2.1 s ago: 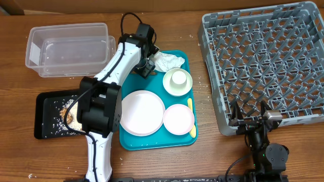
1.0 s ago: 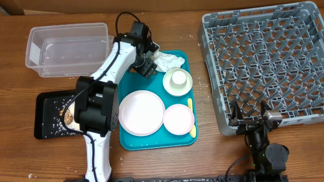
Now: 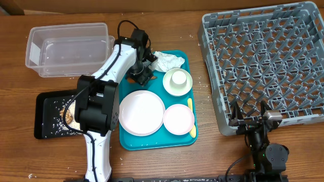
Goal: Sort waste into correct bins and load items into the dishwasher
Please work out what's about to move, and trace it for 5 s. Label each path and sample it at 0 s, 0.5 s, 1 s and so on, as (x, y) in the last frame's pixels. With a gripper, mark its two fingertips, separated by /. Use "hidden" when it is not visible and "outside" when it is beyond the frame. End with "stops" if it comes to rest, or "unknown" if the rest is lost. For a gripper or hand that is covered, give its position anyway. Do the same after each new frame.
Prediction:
orange carrot: (141, 79) (141, 80) (140, 80) (140, 80) (140, 80) (140, 81) (140, 81) (139, 82) (137, 77) (133, 69) (116, 68)
robot's left gripper: (135, 76)/(146, 84) (137, 80)/(143, 84) (139, 73)/(143, 76) (138, 70)/(148, 75) (138, 77)/(147, 82) (138, 78)/(147, 82) (139, 79)/(146, 83) (140, 83)/(143, 85) (140, 68)/(143, 69) (134, 64)/(137, 66) (115, 63)/(119, 63)

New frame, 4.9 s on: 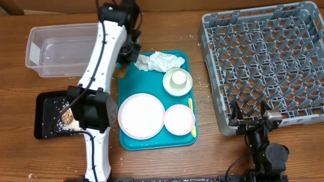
orange carrot: (124, 68) (84, 68) (58, 75) (49, 93) (54, 102) (63, 107) (71, 106) stops
robot's left gripper: (122, 63)/(125, 64) (82, 66)/(85, 65) (56, 76)/(59, 74) (52, 100)/(55, 97) (55, 105)/(57, 103) (59, 113)/(65, 109) (56, 109)/(61, 105) (49, 81)/(60, 73) (97, 24)/(119, 20) (144, 34)/(159, 36) (146, 56)/(160, 59)

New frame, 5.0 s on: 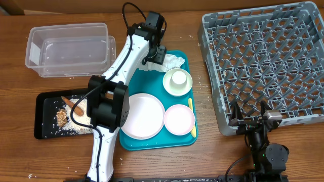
large crumpled white napkin: (166, 62) (166, 62) (165, 63) (163, 63) (160, 64) (150, 58) (127, 41) (107, 49) (95, 53) stops
robot's left gripper: (146, 56)/(160, 59) (147, 54)/(161, 59) (150, 61)/(158, 63) (150, 58)/(155, 59) (152, 61)/(152, 61) (154, 58)/(154, 58) (117, 34)/(117, 34) (61, 33)/(73, 26) (89, 32)/(103, 27) (143, 38)/(158, 42) (148, 58)/(159, 62)

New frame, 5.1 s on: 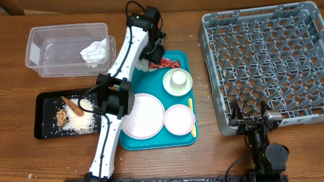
red wrapper: (165, 63) (167, 62) (170, 62) (163, 34) (92, 7) hidden hidden (63, 53) stops
robot's left gripper: (148, 58)/(160, 63) (153, 63)/(164, 67) (157, 64)/(157, 64) (150, 42)/(150, 42) (78, 33)/(78, 33) (61, 49)/(61, 49) (67, 48)/(68, 42) (82, 43)/(94, 22) (139, 36)/(158, 33) (141, 58)/(153, 52) (144, 62)/(150, 59)

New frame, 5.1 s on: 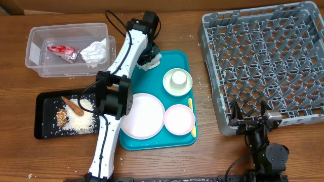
small crumpled white napkin: (148, 61) (134, 43) (113, 38) (93, 54) (88, 57) (86, 58) stops
robot's left gripper: (146, 61)/(146, 61) (136, 44)/(136, 44) (69, 37)/(79, 25) (67, 60)/(85, 44) (89, 45)/(114, 32) (93, 42)/(119, 32) (48, 58)/(68, 38) (49, 54)/(67, 33) stops
robot's right gripper: (235, 102)/(261, 101) (235, 102)/(261, 101) (235, 102)/(261, 101) (235, 102)/(261, 101) (235, 102)/(261, 101) (235, 102)/(261, 101) (235, 102)/(261, 101) (237, 101)/(265, 93) (277, 108)/(314, 101) (246, 13)/(281, 3) (168, 40)/(187, 35)

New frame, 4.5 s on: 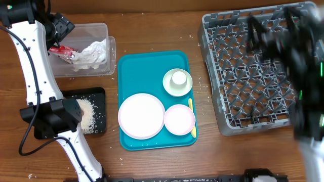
white cup: (179, 79) (179, 79) (179, 79) (179, 79) (179, 79) (179, 79) (195, 59) (259, 34) (316, 43) (310, 53) (305, 62)
robot's right gripper: (246, 13)/(281, 3) (168, 40)/(187, 35) (165, 70)/(186, 66) (170, 77)/(191, 75) (167, 85)/(187, 81) (172, 84)/(186, 80) (177, 61)/(192, 58) (266, 22)/(283, 27) outside (313, 46)/outside (298, 33)/(315, 46)

